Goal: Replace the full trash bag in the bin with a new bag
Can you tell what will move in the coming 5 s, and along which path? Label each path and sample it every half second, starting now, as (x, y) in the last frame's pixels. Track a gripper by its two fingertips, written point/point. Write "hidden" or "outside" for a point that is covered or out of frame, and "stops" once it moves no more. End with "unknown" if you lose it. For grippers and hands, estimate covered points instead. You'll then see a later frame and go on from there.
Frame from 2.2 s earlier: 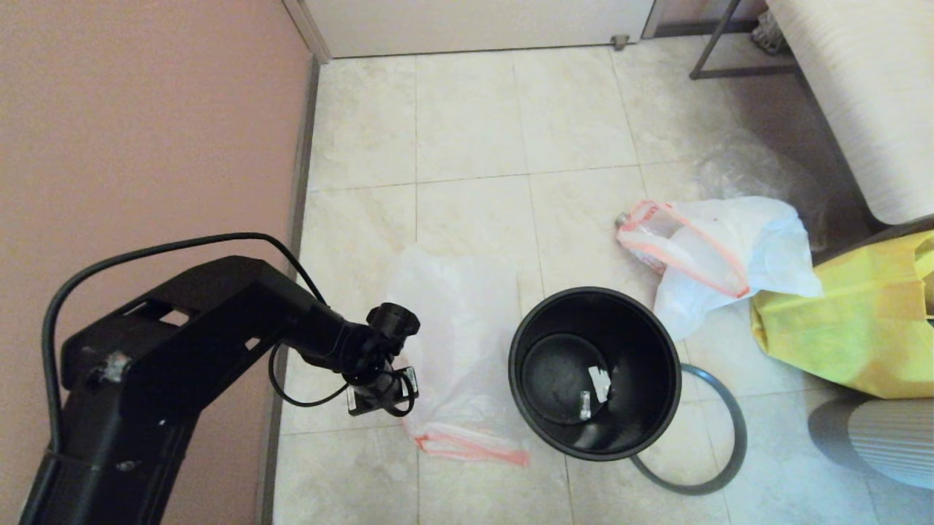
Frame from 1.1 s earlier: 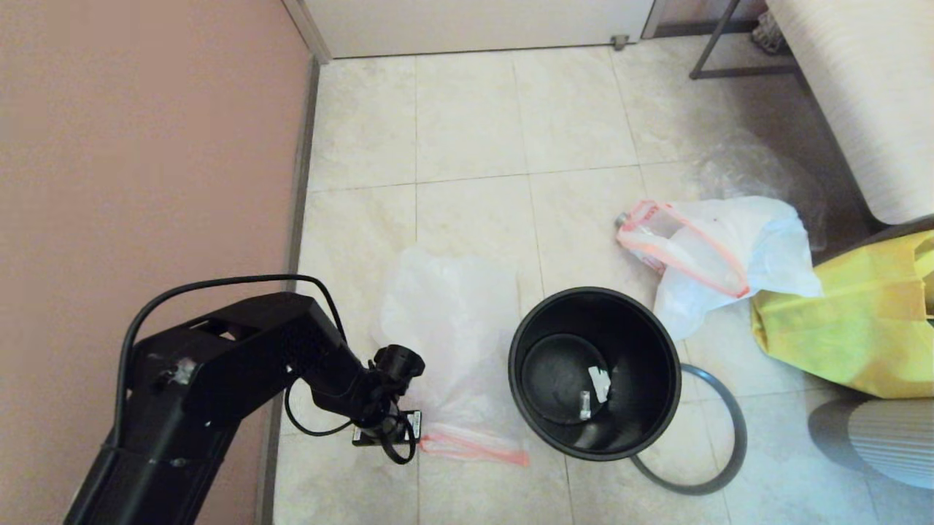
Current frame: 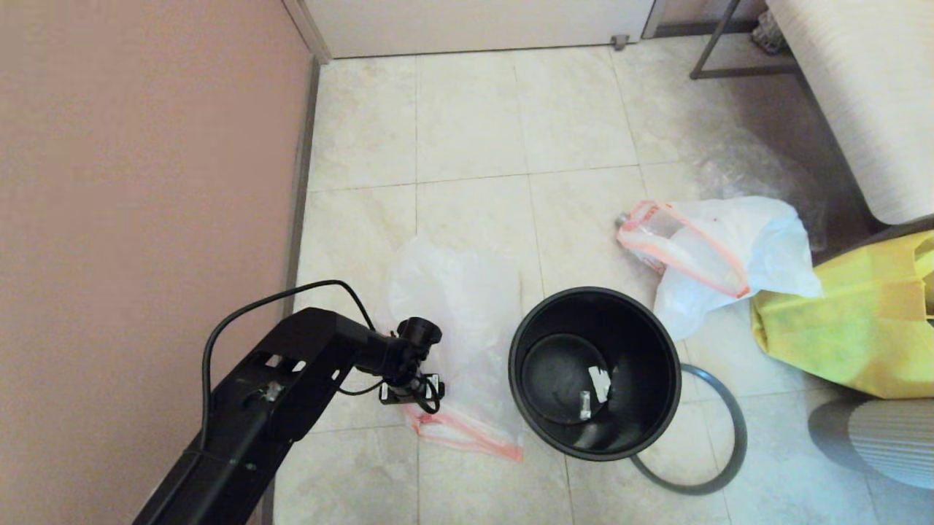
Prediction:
translucent drawstring trash bag with red print: (457, 347) (457, 340) (455, 338) (449, 336) (430, 333) (406, 369) (414, 377) (429, 376) (432, 380) (491, 394) (562, 408)
robot's left gripper: (396, 399)/(441, 398) (405, 393)/(433, 391) (418, 392)/(419, 392) (413, 389)/(414, 389) (387, 376)/(388, 376) (355, 408)/(357, 408) (362, 375)/(363, 375) (346, 395)/(347, 395) (351, 403)/(352, 404) (471, 411)/(473, 411) (594, 459)/(596, 460)

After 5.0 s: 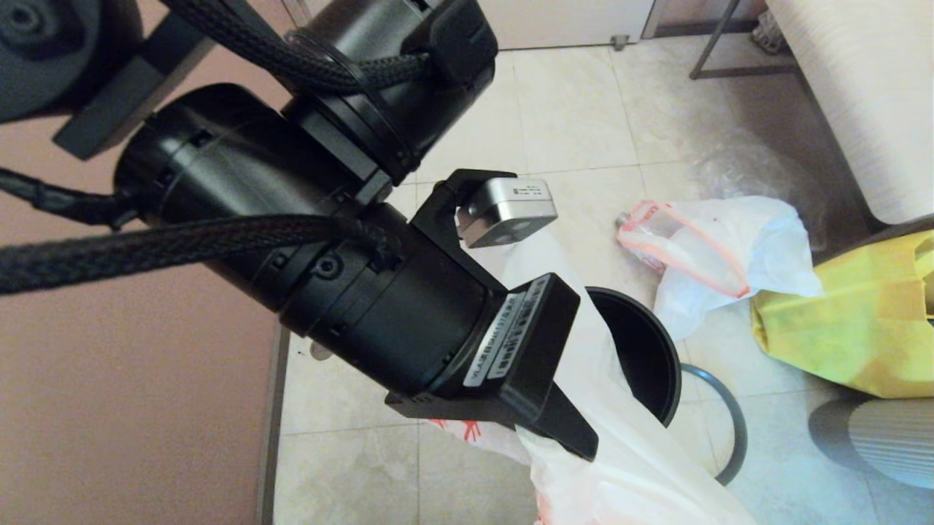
translucent drawstring trash bag with red print: (562, 408) (587, 405) (613, 401) (634, 410) (644, 418) (642, 425) (635, 431) (628, 435) (627, 435) (632, 430) (629, 418)
robot's left gripper: (594, 459)/(596, 460) (620, 488)/(623, 489) (705, 434)/(708, 434) (760, 462)/(763, 462) (716, 495)/(719, 496) (698, 511)/(702, 511) (695, 510)/(699, 511) (693, 509)/(697, 510) (693, 501)/(697, 502) (684, 488)/(687, 489) (671, 453)/(673, 454)
robot's right gripper: outside outside outside outside outside outside outside outside outside outside outside/(907, 492)

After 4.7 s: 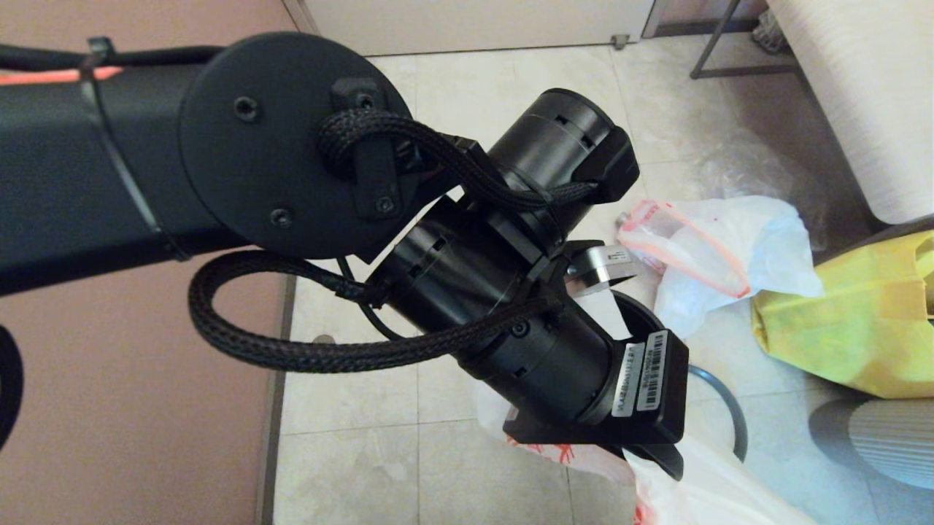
translucent drawstring trash bag with red print: (632, 426) (627, 414) (625, 408) (620, 407) (622, 410) (634, 415) (642, 419) (654, 422) (664, 426) (675, 424) (682, 420)
robot's left gripper: (679, 478)/(682, 479) (674, 442)/(676, 442) (670, 433)/(672, 433) (663, 435)/(666, 435) (644, 415)/(646, 415) (637, 397)/(640, 397) (646, 393)/(648, 393) (640, 395)/(642, 395) (609, 386)/(654, 385) (528, 360)/(625, 348) (460, 324)/(529, 297)
robot's right gripper: outside outside/(894, 485) outside/(837, 435) (768, 509)/(816, 422) (762, 454)/(777, 433) (797, 447)/(798, 445) (843, 473)/(844, 472) (821, 425)/(822, 425) (854, 433)/(856, 433) (856, 427)/(857, 426) (863, 415)/(865, 415)

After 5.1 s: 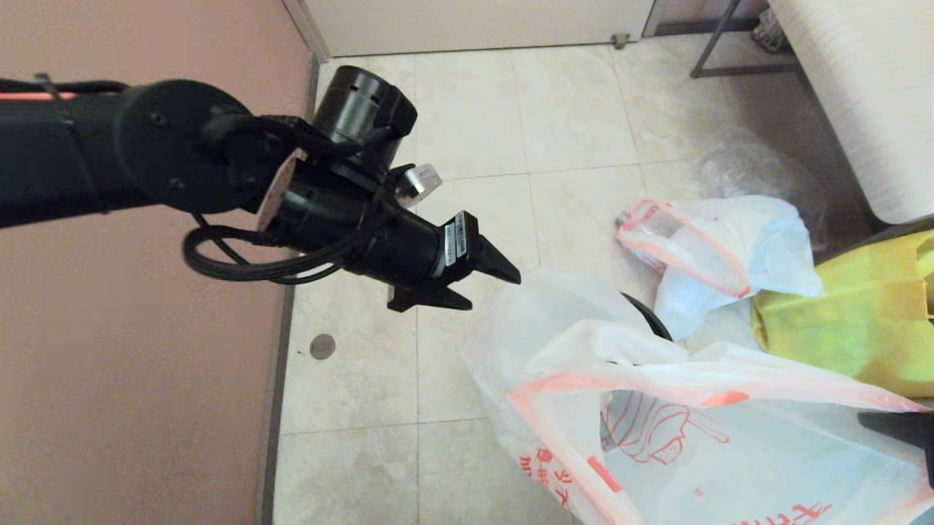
translucent drawstring trash bag with red print: (684, 419) (690, 418) (700, 426) (716, 426) (717, 422) (716, 419) (719, 416) (727, 415) (726, 413) (727, 407) (725, 398)
robot's left gripper: (471, 305)/(520, 283) (527, 329)/(528, 328) (606, 387)/(608, 387) (593, 394)/(594, 394) (495, 394)/(496, 394) (473, 427)/(474, 428) (506, 417)/(507, 417) (563, 399)/(564, 399) (539, 421)/(540, 422) (489, 483)/(490, 483) (530, 497)/(531, 498)
robot's right gripper: (865, 412)/(867, 412) (868, 393)/(870, 393) (874, 370)/(876, 370) (871, 348)/(873, 348) (869, 343)/(871, 343) (872, 325)/(874, 325) (869, 321)/(871, 321) (865, 317)/(867, 317) (858, 315)/(860, 315) (857, 301)/(859, 301) (846, 287)/(848, 287)

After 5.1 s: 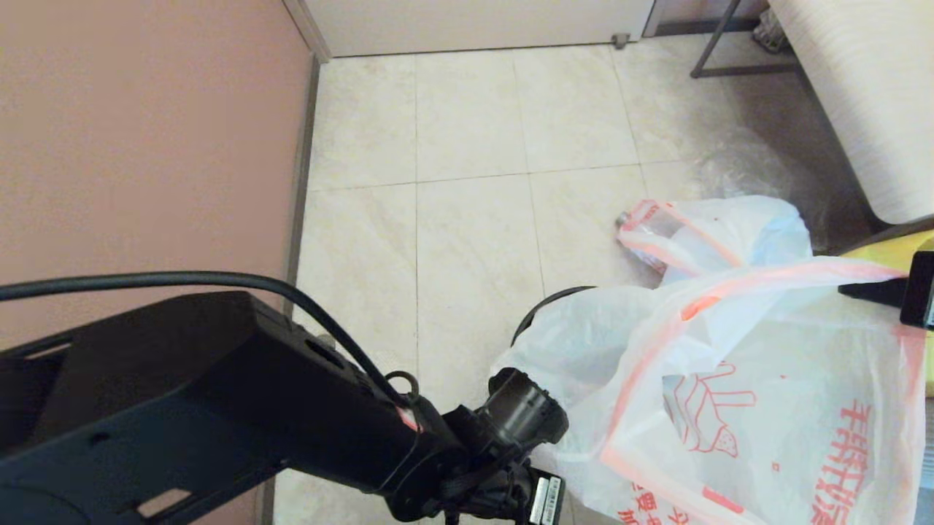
translucent drawstring trash bag with red print: (724, 397) (734, 386) (737, 375) (721, 378) (696, 369) (678, 349) (676, 344) (675, 340) (673, 340) (668, 347) (653, 381)
robot's left gripper: (538, 493)/(539, 493) (564, 396)/(565, 397) (594, 367)/(595, 368) (577, 380)/(578, 380) (558, 387)/(559, 388) (542, 408)/(544, 408) (555, 362)/(589, 377) (581, 331)/(633, 352) (600, 345)/(606, 347) (568, 344)/(569, 344) (503, 378)/(504, 378)
robot's right gripper: (844, 286)/(846, 286) (838, 281)/(840, 282) (830, 279)/(831, 279) (814, 278)/(816, 278) (767, 260)/(768, 261) (737, 236)/(738, 237) (734, 232)/(735, 233) (733, 224)/(734, 224) (733, 218)/(734, 219) (731, 225)/(733, 226) (735, 295)/(737, 295)

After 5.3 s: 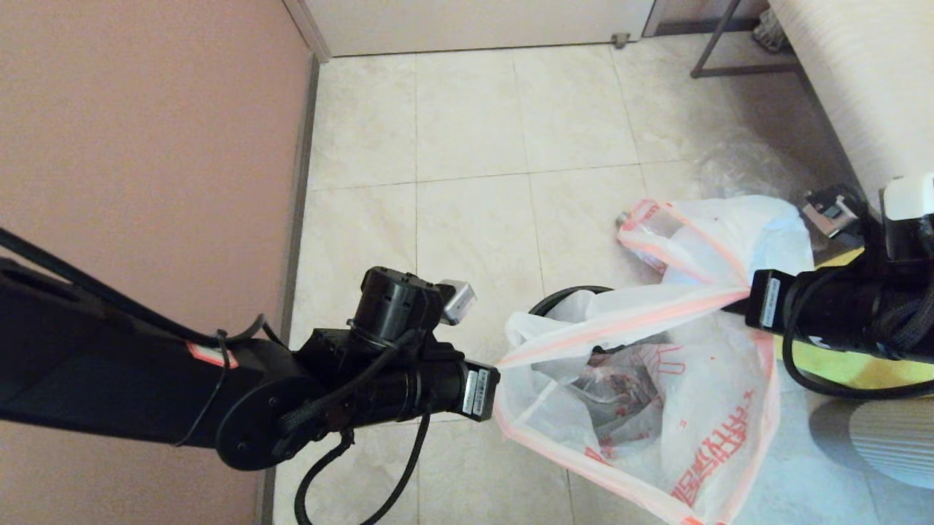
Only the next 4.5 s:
translucent drawstring trash bag with red print: (645, 400) (618, 364) (607, 357) (604, 359) (603, 360) (603, 359) (603, 359) (609, 374) (606, 396) (594, 404)
robot's left gripper: (497, 377)/(498, 377) (468, 295)/(470, 295) (471, 267)/(472, 267) (468, 258)/(480, 259) (435, 378)/(491, 370) (489, 398)/(558, 384) (534, 398)/(593, 389) (533, 419)/(535, 418) (515, 427)/(516, 427) (517, 423)/(518, 423)
robot's right gripper: (722, 301)/(723, 302) (708, 279)/(709, 279) (704, 307)/(705, 308) (696, 306)/(697, 307) (699, 301)/(700, 302) (696, 296)/(697, 297) (696, 296)/(697, 297) (711, 328)/(713, 328) (724, 395)/(726, 395) (687, 398)/(689, 399)

